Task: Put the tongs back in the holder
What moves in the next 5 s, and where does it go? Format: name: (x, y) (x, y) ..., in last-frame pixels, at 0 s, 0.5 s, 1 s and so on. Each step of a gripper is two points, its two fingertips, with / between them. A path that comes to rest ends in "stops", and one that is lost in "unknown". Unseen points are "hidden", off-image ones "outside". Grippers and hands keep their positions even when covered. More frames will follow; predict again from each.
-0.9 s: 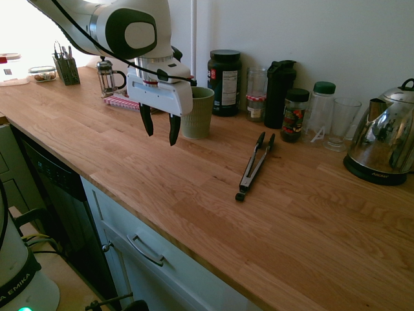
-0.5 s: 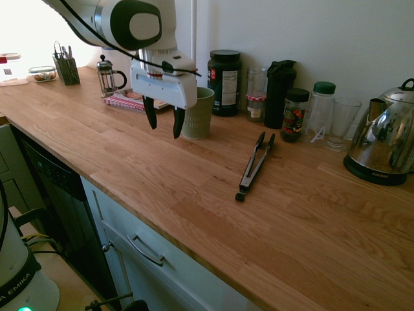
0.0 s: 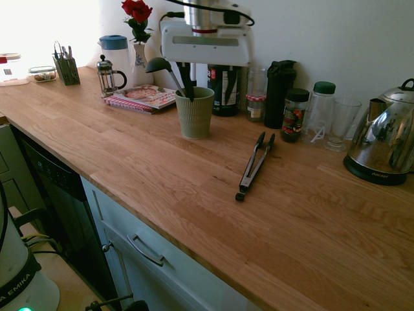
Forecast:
metal tongs with black tips: (255, 165) (255, 165) (255, 165) (254, 165) (254, 165) (253, 165) (253, 165) (252, 165) (251, 165) (253, 164) (255, 125)
gripper: (228, 104)/(197, 101) (261, 122)/(232, 121) (273, 131)/(246, 129) (274, 138)/(247, 135) (270, 132)/(243, 130) (260, 143)/(234, 141) (260, 147)/(233, 144) (260, 151)/(241, 149) (255, 154)/(246, 153) (253, 152)/(253, 152) (257, 115)/(257, 115)

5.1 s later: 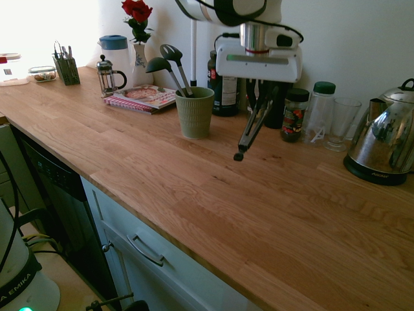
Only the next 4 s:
metal tongs with black tips: (256, 119) (225, 52) (202, 23) (206, 31) (210, 43) (210, 59) (210, 75) (210, 81) (210, 81)
gripper: (255, 107)/(255, 107) (225, 36)/(225, 36) (208, 12)/(208, 12) (210, 19)/(210, 19) (214, 34)/(214, 34) (219, 49)/(219, 49) (219, 55)/(219, 55) (221, 59)/(215, 57) (204, 61)/(189, 55)

